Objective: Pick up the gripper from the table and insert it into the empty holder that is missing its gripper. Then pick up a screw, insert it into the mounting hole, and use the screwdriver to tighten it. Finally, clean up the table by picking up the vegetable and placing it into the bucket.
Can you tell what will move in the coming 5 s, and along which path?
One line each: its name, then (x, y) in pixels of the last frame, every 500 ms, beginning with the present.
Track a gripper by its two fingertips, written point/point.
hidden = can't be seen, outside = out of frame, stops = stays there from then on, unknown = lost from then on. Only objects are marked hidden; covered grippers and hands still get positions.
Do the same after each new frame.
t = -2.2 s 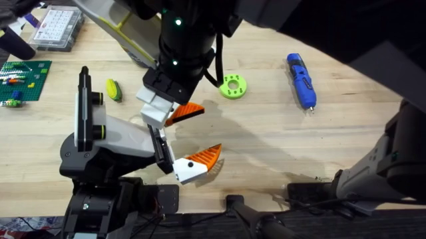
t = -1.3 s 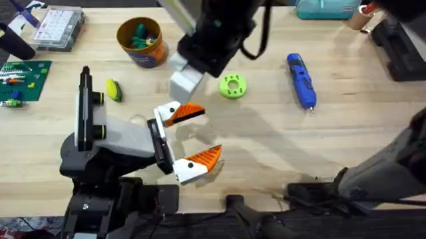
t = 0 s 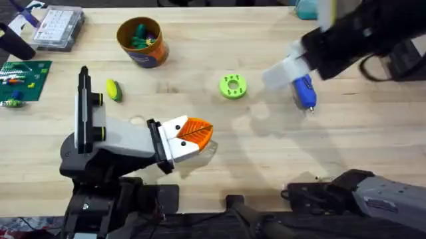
blue electric screwdriver: (302, 81) (302, 81) (302, 81) (302, 81) (302, 81) (301, 80) (308, 47) (320, 3) hidden hidden (240, 0)
right gripper: (272, 83)/(303, 63) (284, 73)/(317, 61) (292, 67)/(325, 61) (283, 76)/(313, 71) (285, 77)/(309, 73) (291, 73)/(307, 70) (290, 70)/(306, 67) outside outside outside outside

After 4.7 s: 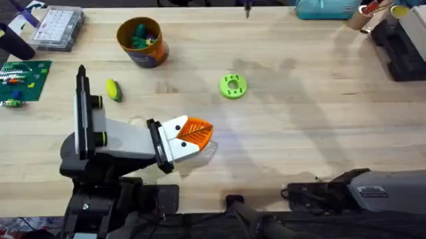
blue electric screwdriver: (248, 0) (235, 0) (218, 2) (192, 11) (169, 25) (159, 40) (154, 48) (146, 52) (145, 52) (143, 52) (139, 53)
right gripper: outside outside outside (153, 0)/(163, 0) (135, 4)/(148, 0) (130, 26)/(141, 0) (130, 45)/(140, 3) (122, 57)/(132, 8) (123, 60)/(132, 10) (124, 64)/(131, 12) (120, 65)/(128, 15)

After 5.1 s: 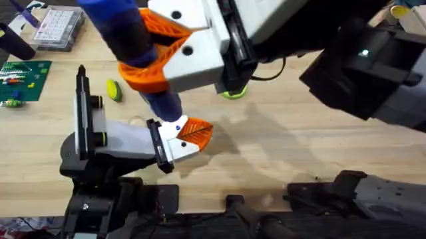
blue electric screwdriver: (138, 54) (142, 56) (146, 59) (147, 60) (147, 61) (148, 62) (143, 68) stops
right gripper: (119, 65)/(126, 15) (128, 68)/(134, 20) (132, 68)/(138, 21) (133, 70)/(139, 23) (134, 72)/(140, 24) (134, 74)/(140, 26) (130, 80)/(136, 30) (131, 80)/(137, 31) (132, 82)/(136, 36) stops

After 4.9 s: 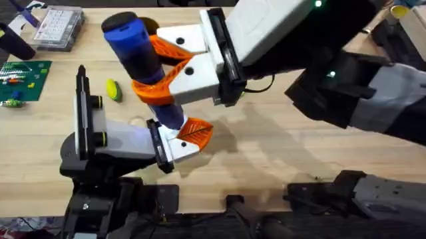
blue electric screwdriver: (144, 71) (146, 72) (149, 54) (186, 29) (240, 21) (279, 35) (295, 57) (294, 65) stops
left gripper: (212, 125)/(213, 127) (212, 125)/(213, 127) (212, 125)/(213, 127) (212, 125)/(213, 127) (212, 125)/(213, 127) (212, 125)/(213, 127) (212, 125)/(213, 126) (212, 125)/(213, 126) (211, 123)/(214, 129) (203, 107)/(217, 130) (189, 87)/(214, 116)
right gripper: (132, 82)/(136, 36) (133, 83)/(137, 37) (133, 63)/(140, 19) (165, 25)/(177, 3) (217, 11)/(232, 5) (260, 37)/(271, 25) (280, 66)/(286, 51) (278, 75)/(284, 58) (277, 82)/(284, 48) (271, 55)/(282, 21) (257, 24)/(274, 3)

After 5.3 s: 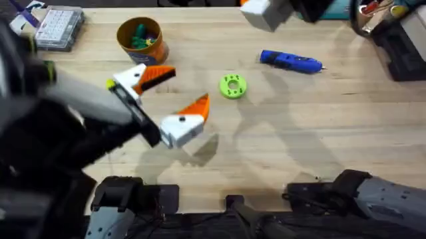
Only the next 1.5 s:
left gripper: (176, 70)/(208, 94) (170, 69)/(191, 89) (165, 68)/(175, 85) (160, 67)/(158, 81)
right gripper: (241, 3)/(264, 0) (261, 27)/(293, 19) (280, 50)/(322, 39) (300, 73)/(351, 58)

